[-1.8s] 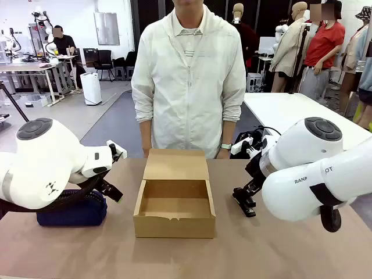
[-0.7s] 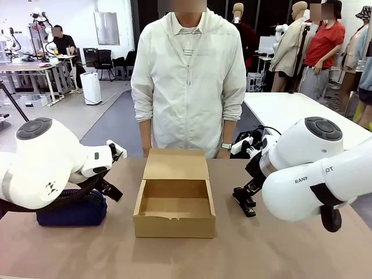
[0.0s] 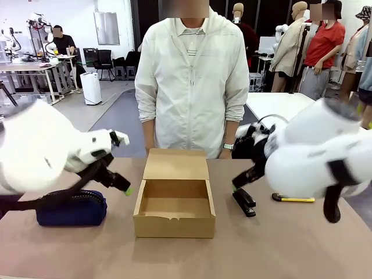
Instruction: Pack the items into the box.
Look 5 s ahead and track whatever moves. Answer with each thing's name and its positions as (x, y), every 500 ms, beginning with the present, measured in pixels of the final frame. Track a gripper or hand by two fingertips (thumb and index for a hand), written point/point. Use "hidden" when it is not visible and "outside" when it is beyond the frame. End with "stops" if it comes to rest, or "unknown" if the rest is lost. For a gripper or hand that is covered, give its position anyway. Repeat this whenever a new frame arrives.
hand on the left: (155, 163)/(151, 169) (158, 162)/(154, 168) (163, 160)/(159, 167) (164, 160)/(160, 167) (153, 161)/(149, 167) (146, 157)/(143, 165) (143, 158)/(140, 165) (146, 158)/(142, 166) stops
hand on the right: (219, 163)/(222, 170) (220, 163)/(224, 170) (222, 156)/(228, 166) (223, 154)/(233, 166) (223, 164)/(237, 180) (220, 164)/(236, 178) (220, 160)/(236, 173) (217, 157)/(228, 166) (211, 155)/(215, 159) (213, 157)/(217, 162) (215, 159)/(220, 166)
robot's left gripper: (128, 193)/(109, 184) (52, 123)/(41, 137) outside stops
robot's right gripper: (255, 178)/(235, 188) (315, 128)/(300, 114) outside outside outside outside (314, 161)/(288, 156) (312, 163)/(287, 162) (276, 172)/(254, 176) (262, 183)/(240, 185) (262, 183)/(240, 186)

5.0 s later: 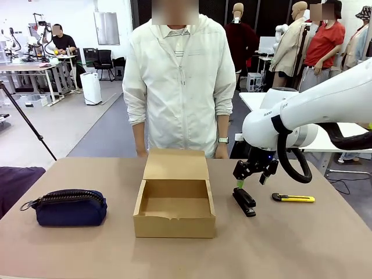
black stapler: (244, 202) (244, 202) (244, 202) (249, 198) (253, 195) (273, 178) (276, 162) (223, 158) (181, 165) (179, 180) (177, 195)
hand on the left: (148, 158)/(144, 166) (149, 160)/(146, 167) (151, 162)/(148, 169) (153, 162)/(149, 168) (155, 161)/(151, 168) (152, 161)/(148, 168) (149, 161)/(146, 168) (149, 160)/(145, 167) (149, 159)/(145, 167) (150, 160)/(146, 167) (151, 161)/(148, 168)
hand on the right: (215, 159)/(220, 166) (217, 160)/(221, 167) (219, 162)/(222, 169) (221, 162)/(224, 169) (223, 163)/(227, 170) (220, 162)/(224, 169) (217, 162)/(220, 169) (217, 162)/(221, 169) (218, 162)/(222, 169) stops
robot's right gripper: (262, 183)/(240, 186) (253, 200)/(233, 202) (249, 200)/(236, 201) (246, 201)/(239, 202) (251, 197)/(244, 198) (289, 162)/(280, 163) (288, 165)/(278, 166) (221, 151)/(216, 155) (171, 167)/(171, 172) (177, 174)/(178, 180) (177, 194)/(176, 199)

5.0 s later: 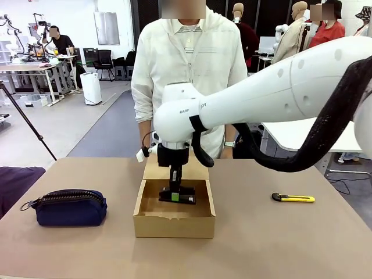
black stapler: (177, 195) (174, 205) (171, 212) stops
hand on the left: (151, 161)/(148, 168) (152, 161)/(148, 168) (152, 161)/(149, 168) (152, 161)/(148, 168) (151, 161)/(148, 168) (151, 161)/(147, 168) (150, 161)/(147, 168) (148, 158)/(144, 166) (134, 155)/(126, 165) (106, 154)/(90, 170) (103, 158)/(85, 176)
hand on the right: (220, 162)/(224, 169) (221, 162)/(224, 169) (221, 163)/(225, 170) (221, 163)/(225, 170) (221, 163)/(225, 170) (221, 163)/(225, 170) (220, 163)/(224, 170) (217, 163)/(221, 170) (212, 162)/(216, 169) (208, 161)/(212, 168) (209, 160)/(212, 167)
robot's right gripper: (177, 194)/(176, 199) (175, 202)/(173, 207) (176, 197)/(172, 208) (176, 185)/(170, 198) (206, 152)/(190, 153) (270, 143)/(262, 127) (300, 142)/(301, 124) (279, 175)/(280, 162) (284, 167)/(285, 153) stops

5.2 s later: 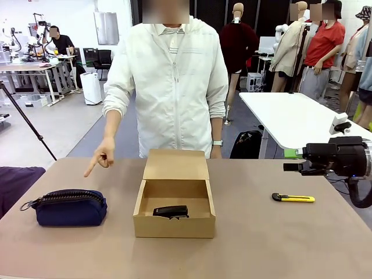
hand on the left: (103, 158)/(85, 177) (105, 157)/(88, 174) (115, 154)/(103, 167) (137, 153)/(133, 157) (145, 156)/(141, 161) (154, 159)/(149, 165) stops
hand on the right: (209, 160)/(213, 167) (210, 160)/(214, 167) (214, 163)/(218, 169) (220, 164)/(223, 171) (221, 164)/(225, 171) stops
robot's left gripper: outside (55, 146)/(36, 160) (58, 174)/(32, 173) (65, 173)/(40, 175) (77, 184)/(55, 183) (74, 184)/(64, 173) (57, 195)/(71, 179) (59, 195)/(70, 178) (65, 207)/(74, 189) (71, 215)/(81, 197) (70, 212)/(76, 202)

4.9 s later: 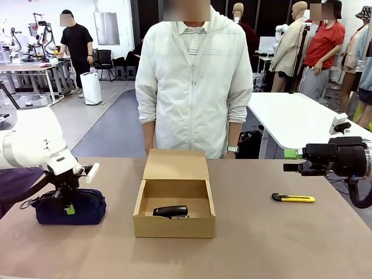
navy zippered pencil case: (70, 207) (69, 205) (40, 183) (31, 165) (79, 169) (127, 174) (168, 180) (177, 196) (177, 206) stops
robot's left gripper: (70, 213)/(77, 202) (72, 208)/(73, 205) (48, 189)/(49, 188) (35, 166)/(35, 165) (50, 172)/(51, 171) (144, 178)/(144, 177) (171, 179)/(171, 178) (182, 195)/(182, 194) (180, 210)/(180, 209) (179, 214)/(180, 210) (174, 215)/(175, 201)

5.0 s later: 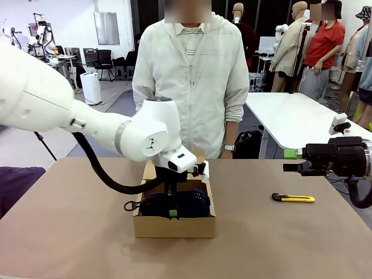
hand on the left: outside outside outside outside (153, 159)/(149, 166) (162, 127)/(156, 129) (146, 1)/(135, 0) (170, 163)/(158, 171) (169, 164)/(156, 173) (170, 158)/(158, 166) (171, 139)/(162, 144)
hand on the right: (220, 164)/(223, 171) (220, 164)/(223, 171) (219, 163)/(223, 170) (219, 161)/(223, 169) (219, 160)/(223, 167) (216, 127)/(221, 131) (220, 1)/(229, 0) (179, 160)/(190, 171) (177, 159)/(188, 173) (180, 152)/(189, 165) (182, 127)/(186, 137)
robot's left gripper: (174, 215)/(175, 201) (154, 182)/(151, 161) (80, 167)/(77, 160) (22, 162)/(24, 174) (29, 164)/(28, 173) (26, 165)/(25, 173) (26, 165)/(25, 173) (26, 165)/(25, 173) (26, 165)/(25, 173) (51, 167)/(47, 175) (106, 171)/(96, 179)
robot's right gripper: (283, 168)/(284, 154) (283, 168)/(284, 154) (283, 168)/(284, 154) (283, 168)/(284, 154) (283, 168)/(284, 154) (283, 168)/(284, 154) (283, 168)/(284, 154) (283, 168)/(284, 154) (283, 168)/(284, 154) (271, 165)/(269, 151) (234, 172)/(228, 161)

